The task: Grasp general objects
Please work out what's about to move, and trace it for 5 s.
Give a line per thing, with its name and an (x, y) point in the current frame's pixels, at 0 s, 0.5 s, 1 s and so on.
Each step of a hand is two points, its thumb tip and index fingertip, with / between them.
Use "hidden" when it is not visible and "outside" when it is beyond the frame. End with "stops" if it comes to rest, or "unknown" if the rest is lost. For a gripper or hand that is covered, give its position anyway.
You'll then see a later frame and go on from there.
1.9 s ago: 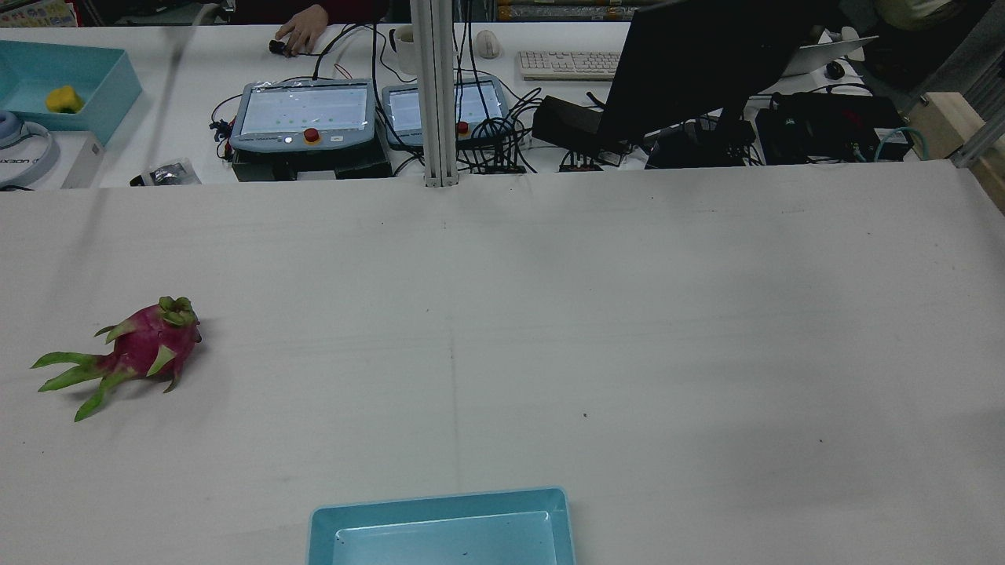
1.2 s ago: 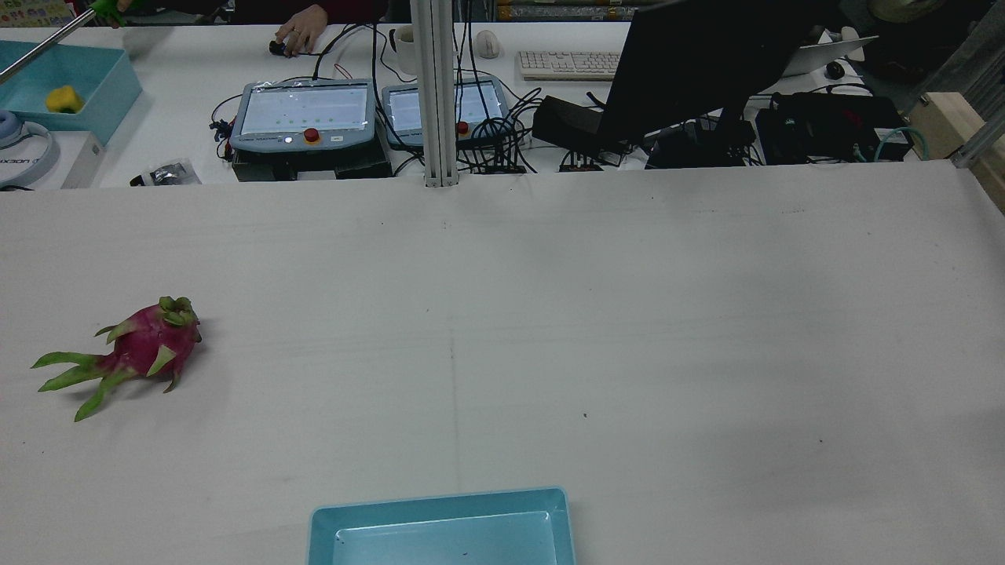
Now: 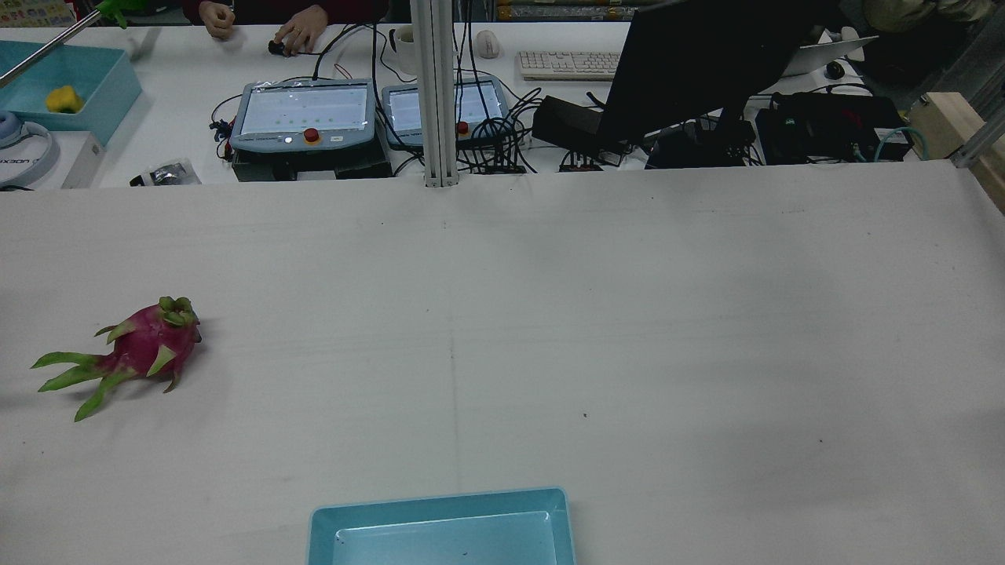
white five-fingered robot hand: outside outside outside (41, 346)/(26, 264) (74, 355)/(56, 273) (107, 364)/(85, 282) (140, 370)/(111, 287) (141, 366)/(111, 282) (168, 367)/(132, 281) (180, 369)/(140, 278) (187, 379)/(146, 287)

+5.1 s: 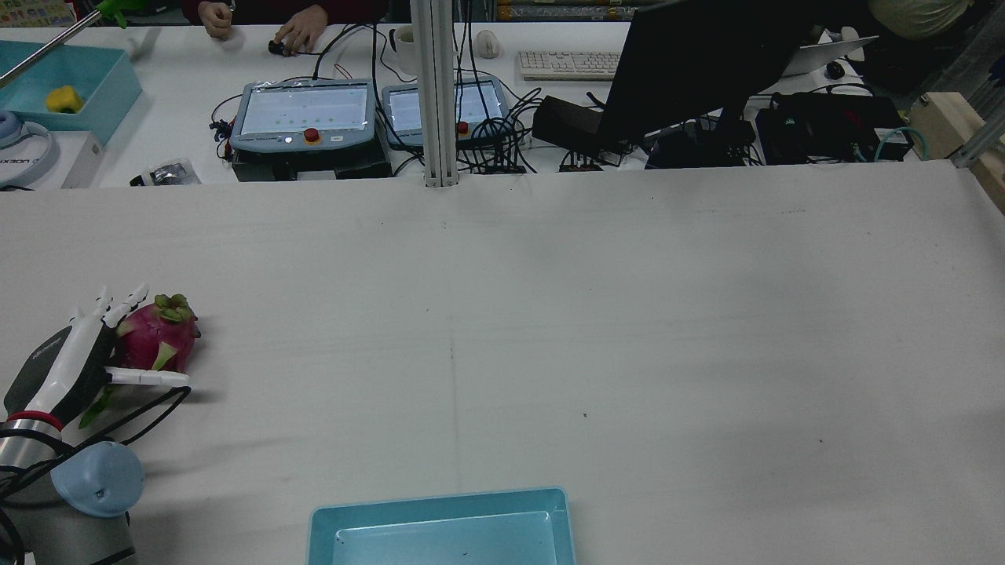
pink dragon fruit: (148, 344) (146, 342) (154, 341) (157, 340) (158, 339) (159, 339) (160, 333) (174, 320) (225, 293) (264, 233) (302, 177)
white five-fingered robot hand: (188, 381)/(148, 289) (185, 380)/(143, 290) (197, 361)/(149, 282) (202, 358)/(151, 285) (205, 359)/(152, 289) (203, 348)/(154, 312) (201, 319)/(154, 301) (210, 293)/(166, 284) (247, 261)/(211, 252) (264, 196)/(253, 183) (284, 140)/(305, 111)

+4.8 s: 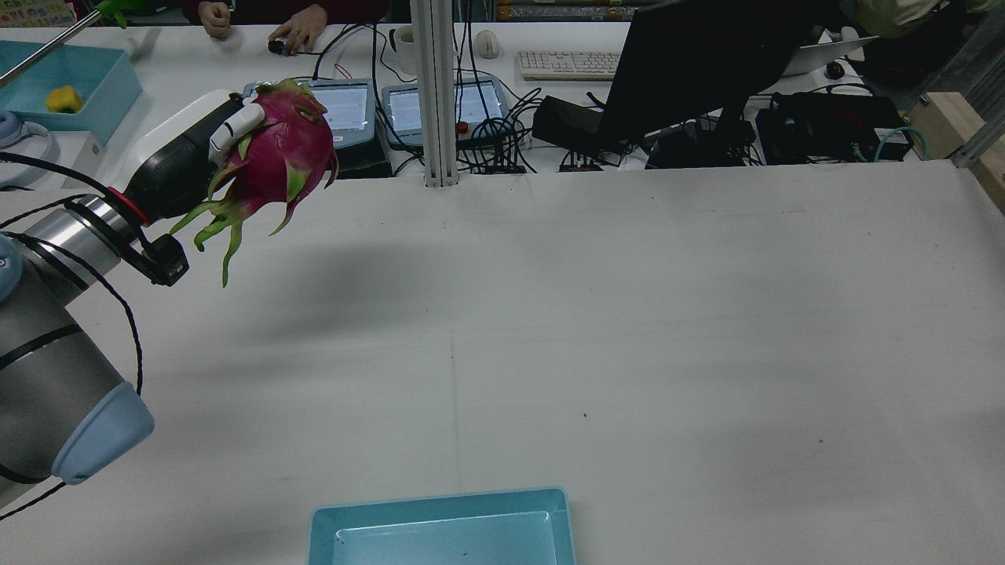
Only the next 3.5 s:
pink dragon fruit: (281, 152) (333, 213) (398, 317) (467, 457) (483, 522) (459, 538) (435, 553) (421, 562)
white five-fingered robot hand: (261, 111)/(279, 89) (320, 184)/(343, 144) (387, 308)/(427, 243) (453, 479)/(513, 383) (471, 551)/(545, 437) (453, 544)/(556, 410) (434, 538)/(568, 383) (422, 534)/(575, 367)

